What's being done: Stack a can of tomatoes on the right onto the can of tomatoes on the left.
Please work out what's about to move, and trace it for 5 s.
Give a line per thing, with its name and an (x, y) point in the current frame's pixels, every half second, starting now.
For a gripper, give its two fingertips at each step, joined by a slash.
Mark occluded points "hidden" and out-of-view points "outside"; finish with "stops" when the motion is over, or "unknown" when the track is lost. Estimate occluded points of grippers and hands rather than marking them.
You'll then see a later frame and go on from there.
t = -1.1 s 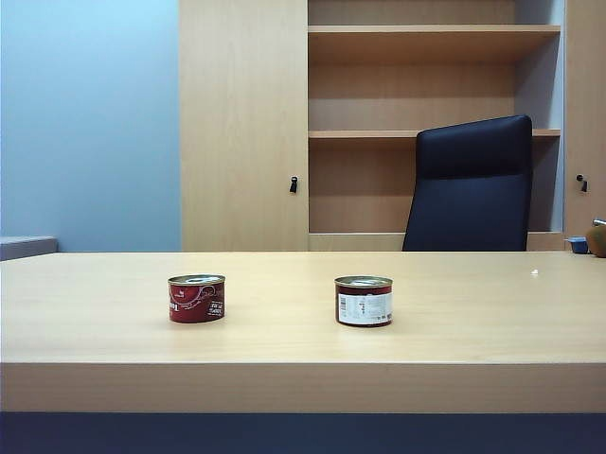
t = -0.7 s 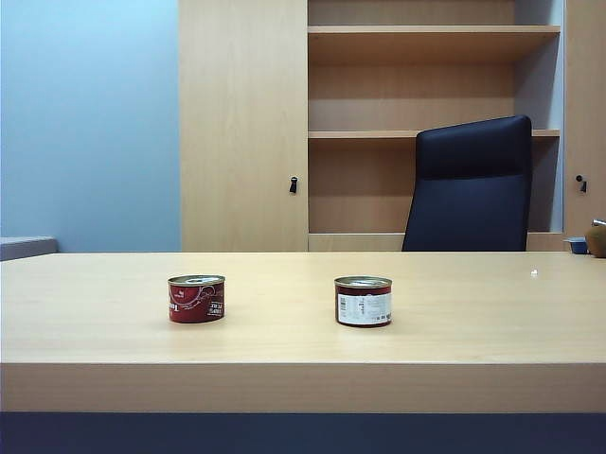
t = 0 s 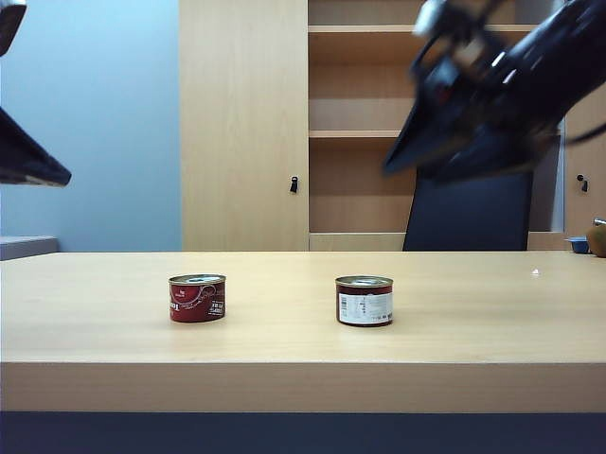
red tomato can with white label: (364, 301) (364, 301) (350, 285) (316, 246) (214, 248) (193, 261) stops
robot's left gripper: (68, 182)/(68, 182) (78, 141)/(78, 141) (73, 141)/(73, 141) (72, 142)/(72, 142) (44, 134)/(44, 134) (39, 140)/(39, 140) (38, 139)/(38, 139) (33, 69)/(33, 69) outside outside outside
robot's right gripper: (390, 168)/(442, 180) (328, 262)/(380, 263) (340, 306)/(382, 305) (305, 256)/(339, 255) (190, 243)/(228, 243) (177, 264)/(216, 260) (163, 275)/(225, 262) (282, 122)/(286, 121) outside outside outside

